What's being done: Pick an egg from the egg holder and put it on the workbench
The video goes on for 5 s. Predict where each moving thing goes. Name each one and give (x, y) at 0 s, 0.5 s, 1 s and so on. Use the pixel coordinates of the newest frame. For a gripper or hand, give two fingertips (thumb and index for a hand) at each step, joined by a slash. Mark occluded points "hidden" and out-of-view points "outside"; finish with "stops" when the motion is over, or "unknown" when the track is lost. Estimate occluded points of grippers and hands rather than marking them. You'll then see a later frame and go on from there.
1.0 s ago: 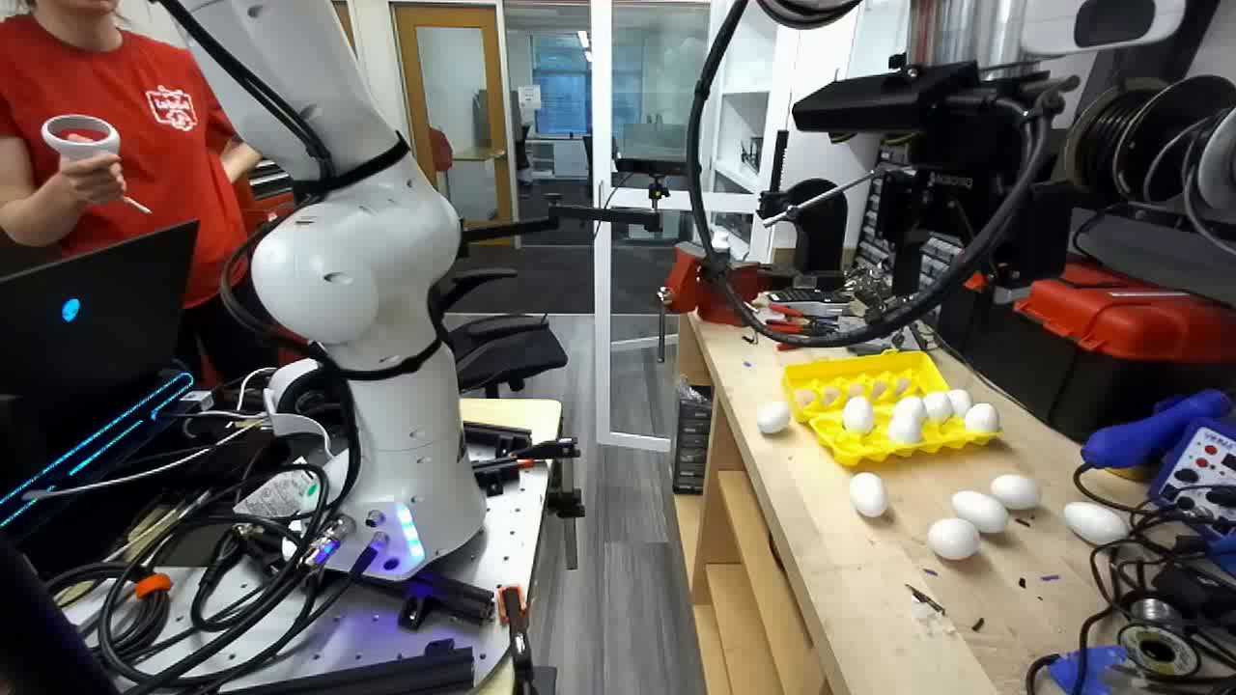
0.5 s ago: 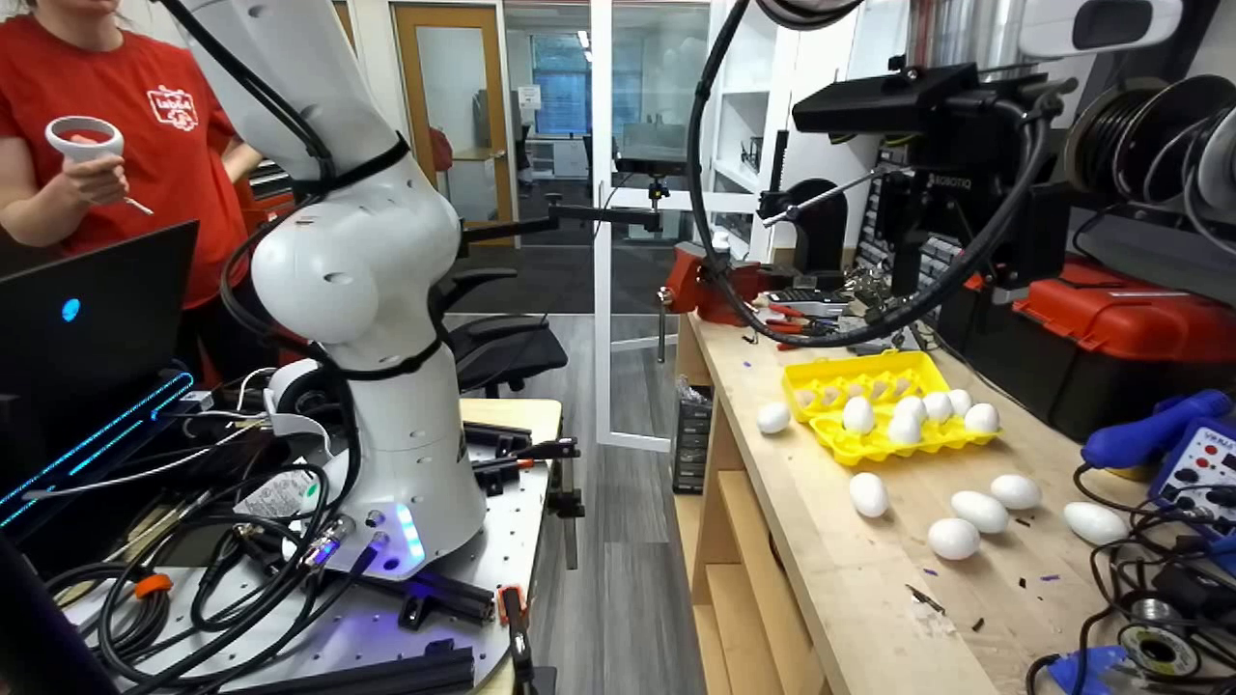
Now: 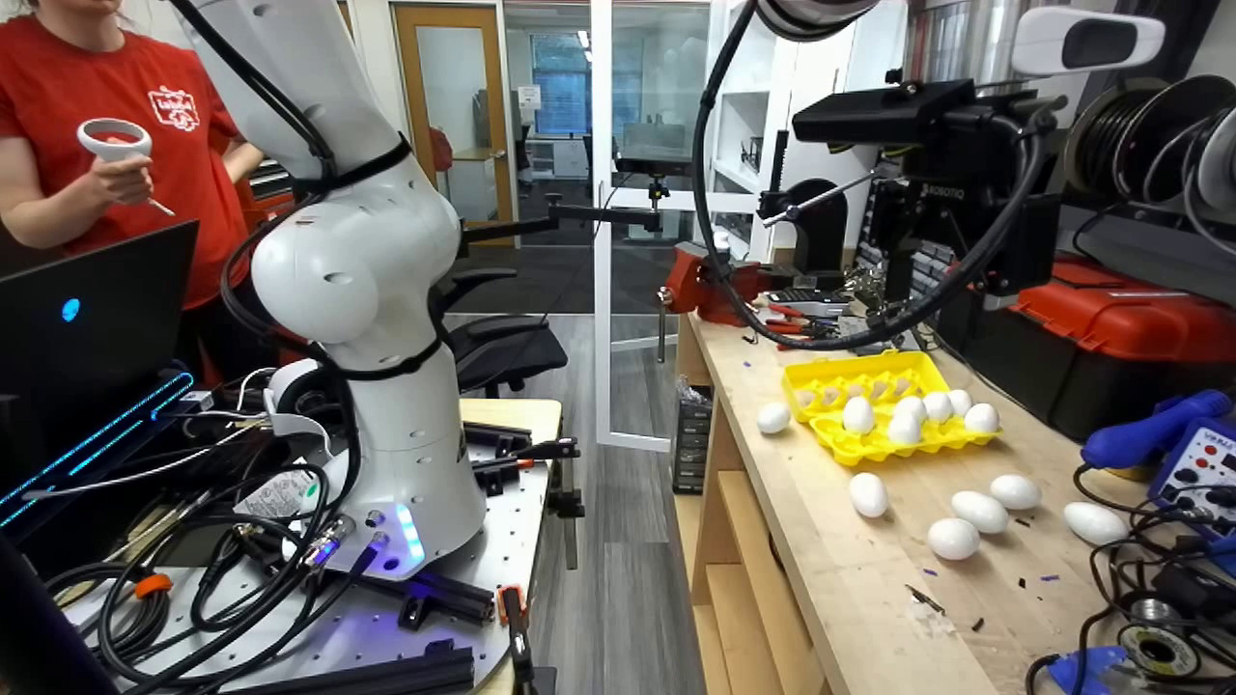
human hand: (141, 158)/(151, 170) (190, 180)/(201, 186) (238, 193)/(249, 201) (261, 206)/(276, 213) (219, 161)/(236, 166) (176, 118)/(194, 120) (185, 151)/(201, 152) (208, 178)/(223, 178) (231, 199)/(247, 199) (237, 216)/(254, 216) (236, 233)/(253, 234)
gripper: (981, 337)/(902, 303) (969, 328)/(893, 300) (940, 346)/(875, 319) (916, 340)/(862, 319) (898, 332)/(852, 313) (896, 326)/(851, 307) (892, 329)/(847, 310) (867, 348)/(827, 326) (872, 370)/(834, 345) (873, 388)/(837, 362) (877, 404)/(842, 378)

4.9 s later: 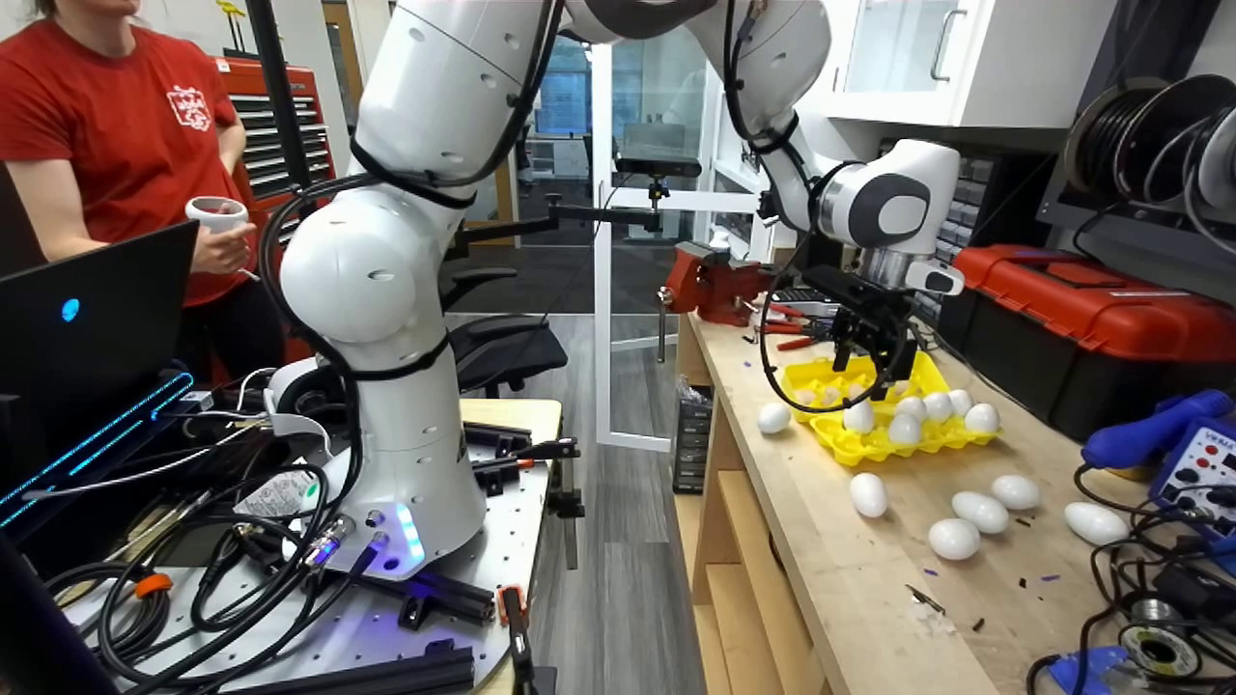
white egg: (859, 417) (859, 417) (859, 417) (859, 417) (859, 417) (859, 411) (867, 378) (886, 376) (902, 413) (907, 455) (910, 481)
human hand: (236, 228)/(253, 228) (238, 244)/(253, 245) (239, 246)/(256, 247) (230, 248)/(247, 249) (221, 239)/(239, 240) (217, 206)/(235, 207) (199, 183)/(215, 185) (187, 202)/(203, 208) (185, 245)/(203, 251) (170, 244)/(187, 251) (160, 243)/(178, 251)
gripper: (877, 399)/(841, 372) (875, 420)/(840, 393) (876, 429)/(842, 401) (884, 428)/(850, 400) (882, 439)/(853, 413) (874, 429)/(856, 412) (874, 391)/(855, 376) (913, 386)/(891, 371) (920, 431)/(898, 415) (916, 480)/(895, 463) (941, 496)/(910, 470)

